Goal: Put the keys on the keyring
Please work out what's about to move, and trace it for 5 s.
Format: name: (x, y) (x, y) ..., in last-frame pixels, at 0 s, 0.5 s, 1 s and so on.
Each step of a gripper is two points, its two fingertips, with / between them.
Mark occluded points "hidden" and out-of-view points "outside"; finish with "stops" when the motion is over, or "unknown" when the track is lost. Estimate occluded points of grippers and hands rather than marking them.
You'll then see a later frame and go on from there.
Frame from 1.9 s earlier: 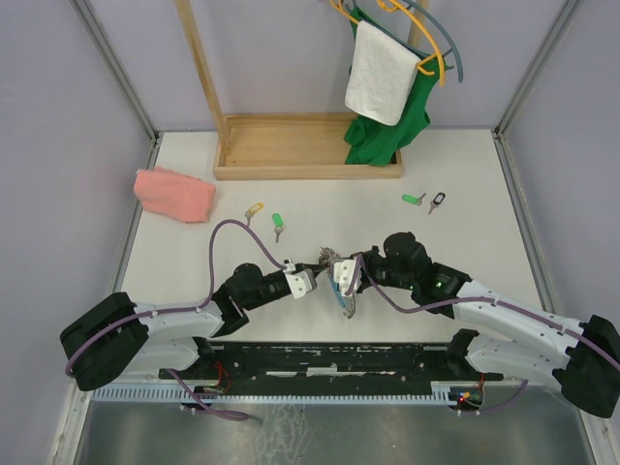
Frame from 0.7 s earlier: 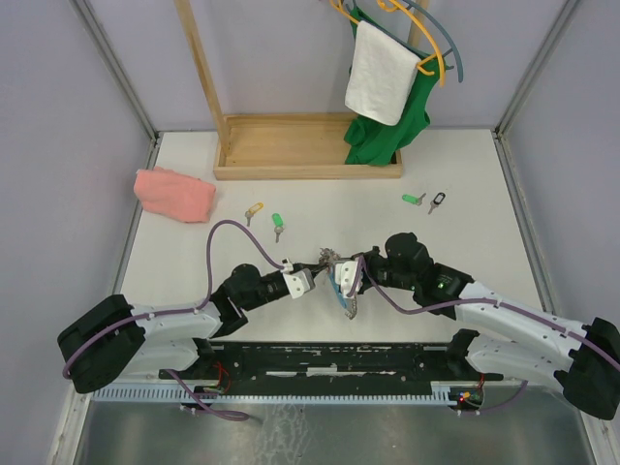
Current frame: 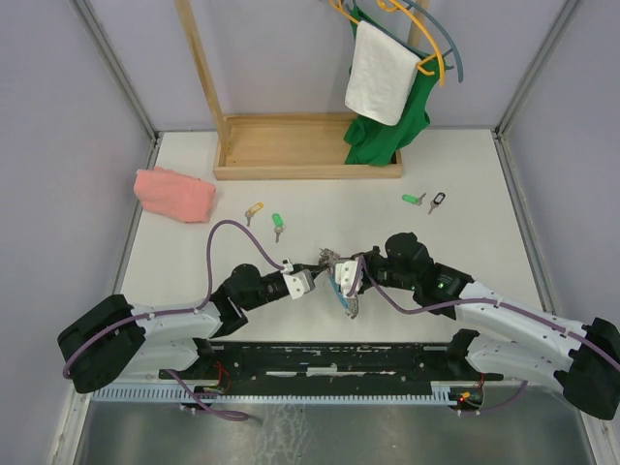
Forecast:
large metal keyring with blue handle: (340, 283) (340, 283) (340, 283) (340, 283) (339, 284) (338, 286) (340, 295) (334, 303) (334, 297) (337, 290) (339, 288)
robot's left gripper: (329, 265)/(329, 265) (329, 266)/(329, 266) (329, 266)/(329, 266) (329, 266)/(329, 266) (330, 266)/(330, 266) (330, 265)/(330, 265) (329, 267)/(329, 267) (320, 277)/(320, 277) (317, 274)/(317, 274) (324, 275)/(324, 275) (329, 273)/(329, 273)
robot's right gripper: (339, 260)/(339, 260) (338, 260)/(338, 260) (338, 260)/(338, 260) (338, 260)/(338, 260) (338, 261)/(338, 261) (337, 263)/(337, 263) (339, 266)/(339, 266) (348, 277)/(348, 277) (344, 274)/(344, 274) (342, 262)/(342, 262) (340, 263)/(340, 263)

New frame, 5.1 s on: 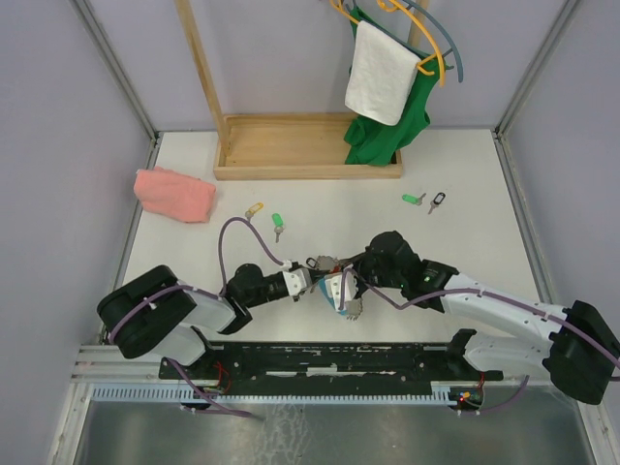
large metal keyring with blue handle: (339, 288) (337, 289) (338, 289) (339, 288) (339, 288) (339, 288) (339, 288) (338, 289) (338, 291) (335, 298) (336, 300)
robot's right gripper: (339, 262)/(339, 262) (339, 264)/(339, 264) (341, 263)/(341, 263) (340, 261)/(340, 261) (340, 262)/(340, 262) (340, 262)/(340, 262) (340, 262)/(340, 262) (338, 265)/(338, 265) (339, 267)/(339, 267) (341, 275)/(341, 275) (342, 276)/(342, 276)

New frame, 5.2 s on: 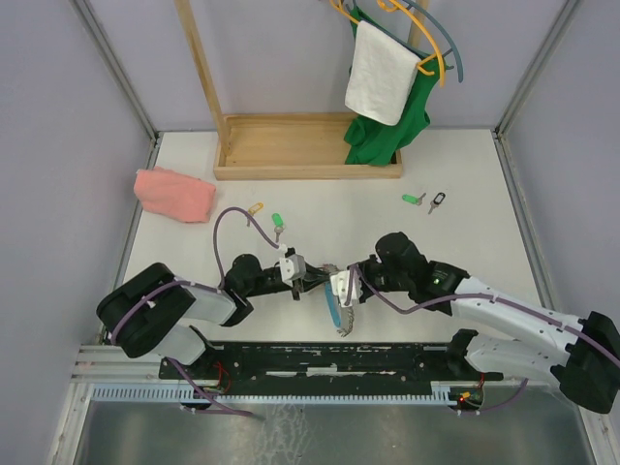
large metal keyring with blue handle: (337, 300) (338, 296) (337, 294) (335, 292) (334, 292) (333, 288) (334, 292) (329, 294) (322, 293) stops
robot's left gripper: (334, 276)/(334, 276) (331, 270)/(332, 273) (316, 267)/(321, 278) (327, 265)/(329, 273) (329, 265)/(331, 271) (330, 269)/(330, 269) (331, 270)/(331, 270) (327, 273)/(327, 273) (322, 269)/(322, 269) stops
robot's right gripper: (341, 275)/(341, 275) (337, 272)/(337, 272) (335, 267)/(335, 267) (335, 265)/(335, 265) (334, 267)/(334, 267) (335, 272)/(337, 266) (344, 268)/(345, 254) (335, 268)/(336, 256) (334, 269)/(334, 256) (329, 268)/(330, 258) (324, 272)/(324, 265)

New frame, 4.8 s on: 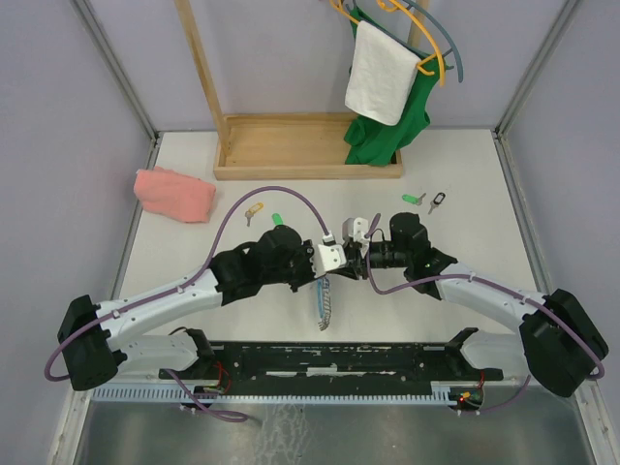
robot's left gripper: (321, 270)/(321, 270) (321, 270)/(321, 270) (317, 262)/(320, 270) (308, 261)/(314, 273) (319, 264)/(322, 272) (324, 263)/(327, 270) (329, 268)/(330, 270) (330, 269)/(330, 269) (323, 265)/(323, 265) (317, 266)/(317, 266) (317, 266)/(317, 266)
robot's right gripper: (325, 270)/(325, 262) (323, 271)/(323, 269) (324, 267)/(324, 267) (328, 262)/(328, 262) (329, 263)/(329, 263) (329, 264)/(329, 264) (328, 264)/(328, 264) (337, 270)/(338, 265) (336, 268)/(337, 254) (324, 269)/(324, 258) (319, 266)/(318, 262)

